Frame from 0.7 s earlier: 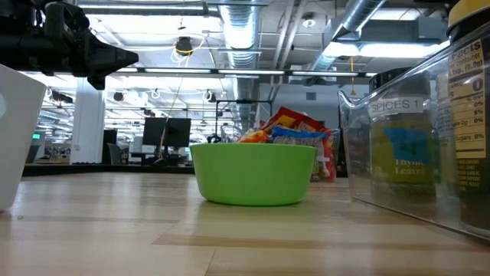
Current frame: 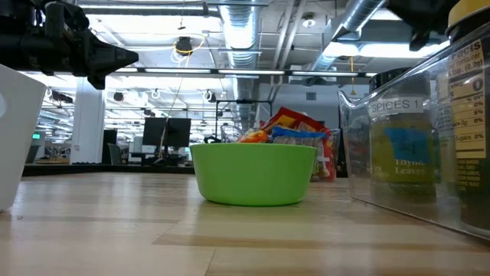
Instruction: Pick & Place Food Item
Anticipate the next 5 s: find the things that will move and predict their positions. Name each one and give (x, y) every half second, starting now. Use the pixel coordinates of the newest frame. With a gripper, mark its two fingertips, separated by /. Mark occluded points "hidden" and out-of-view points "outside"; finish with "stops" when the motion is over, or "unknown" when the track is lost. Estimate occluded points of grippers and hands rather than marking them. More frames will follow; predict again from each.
robot's right gripper: (387, 4)/(387, 4) (374, 38)/(374, 38) (372, 74)/(372, 74) (375, 95)/(375, 95) stops

